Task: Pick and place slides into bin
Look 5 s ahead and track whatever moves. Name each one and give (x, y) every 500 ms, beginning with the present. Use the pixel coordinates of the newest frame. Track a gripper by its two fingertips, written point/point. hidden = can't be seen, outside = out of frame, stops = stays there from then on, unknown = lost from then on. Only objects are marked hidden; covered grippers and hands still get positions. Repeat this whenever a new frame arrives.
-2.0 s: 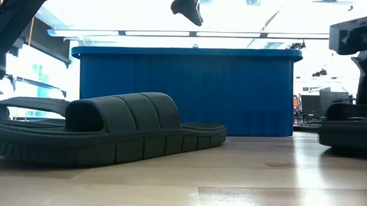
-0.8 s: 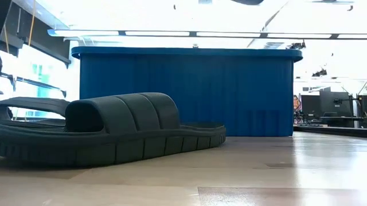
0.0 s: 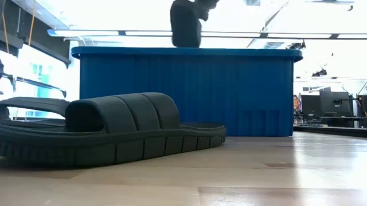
robot's left gripper: outside outside outside outside outside (131, 14)/(125, 14) (178, 9)/(170, 13) (124, 45)/(110, 45) (131, 23)/(115, 24) (177, 8)/(167, 11) (171, 2)/(159, 4)
robot's right gripper: (190, 22)/(190, 22) (182, 72)/(182, 72) (177, 91)/(177, 91) (182, 96)/(183, 91) (178, 61)/(179, 56) (214, 31)/(215, 31) (265, 32)/(267, 33) (296, 60)/(296, 60) (286, 59)/(286, 59) stops

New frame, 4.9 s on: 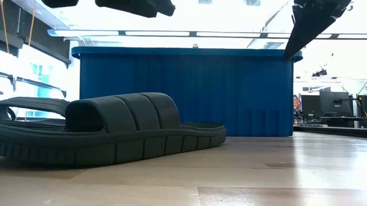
black slide sandal: (111, 132) (111, 132) (111, 132) (111, 130) (95, 134) (84, 133) (80, 133) (80, 133) (109, 98) (181, 10) (167, 19)
robot's left gripper: (175, 6)/(165, 8) (169, 5)/(156, 8) (180, 59)/(147, 71) (174, 81)/(134, 88) (152, 92)/(112, 88) (123, 85)/(75, 69) (109, 97)/(60, 78) (103, 96)/(71, 81) (118, 66)/(117, 65) outside (169, 5)/(169, 5)

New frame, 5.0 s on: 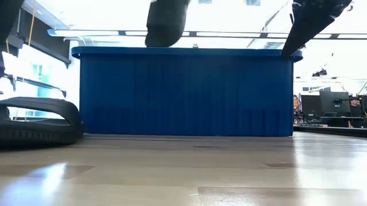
robot's left gripper: (169, 5)/(169, 5) (152, 62)/(152, 62) (144, 95)/(144, 95) (143, 100)/(141, 100) (160, 65)/(159, 64) (170, 31)/(167, 30) (143, 18)/(137, 18) (71, 25)/(58, 18) (45, 76)/(29, 72) (43, 86)/(29, 84) (39, 95)/(24, 89)
robot's right gripper: (283, 57)/(283, 57) (282, 57)/(282, 57) (283, 56)/(283, 57) (288, 54)/(287, 55) (284, 53)/(283, 53) (293, 55)/(291, 56) (314, 43)/(309, 47) (296, 44)/(293, 46) (281, 52)/(279, 51) (269, 58)/(267, 56) (264, 57)/(261, 55)

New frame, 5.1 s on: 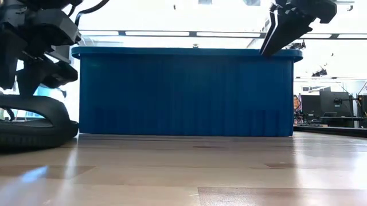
black slide sandal: (30, 123) (31, 123) (33, 124) (34, 126) (43, 110) (84, 66) (155, 20) hidden hidden hidden hidden
robot's left gripper: (33, 92)/(17, 85) (24, 99)/(7, 89) (34, 78)/(17, 65) (15, 96)/outside (29, 95)/(27, 93) outside outside (197, 28)/(197, 28) (221, 71)/(221, 71) (221, 79)/(222, 77) (220, 75)/(222, 69)

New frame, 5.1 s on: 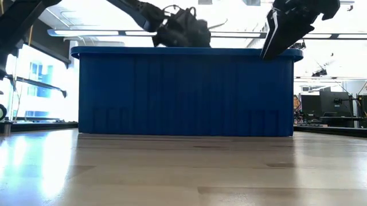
black slide sandal: hidden hidden hidden hidden hidden hidden hidden hidden hidden (250, 14) (225, 18)
robot's left gripper: (221, 64)/(223, 57) (196, 46)/(196, 43) (178, 54)/(175, 54) (198, 44)/(196, 45) (206, 38)/(204, 40) (206, 38)/(204, 40) (205, 39)/(204, 40) (205, 39)/(204, 40) (193, 11)/(192, 12) (168, 1)/outside outside
robot's right gripper: (266, 61)/(262, 60) (270, 61)/(268, 62) (349, 54)/(337, 62) outside outside outside outside outside outside outside (222, 33)/(222, 33)

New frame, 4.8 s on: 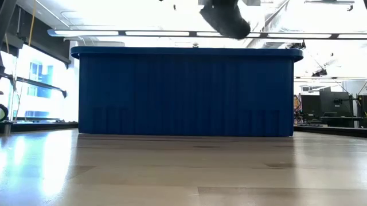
robot's left gripper: outside (153, 2)/(150, 0) (154, 2)/(151, 1) (153, 9)/(150, 8) (151, 11)/(147, 10) outside outside outside outside (70, 9)/(60, 4) (70, 15)/(60, 10)
robot's right gripper: (224, 8)/(224, 8) (191, 49)/(191, 49) (188, 78)/(188, 78) (184, 83)/(187, 80) (169, 46)/(174, 44) (211, 32)/(214, 33) outside outside (281, 25)/(278, 33) (297, 39)/(291, 52) (310, 9)/(295, 28)

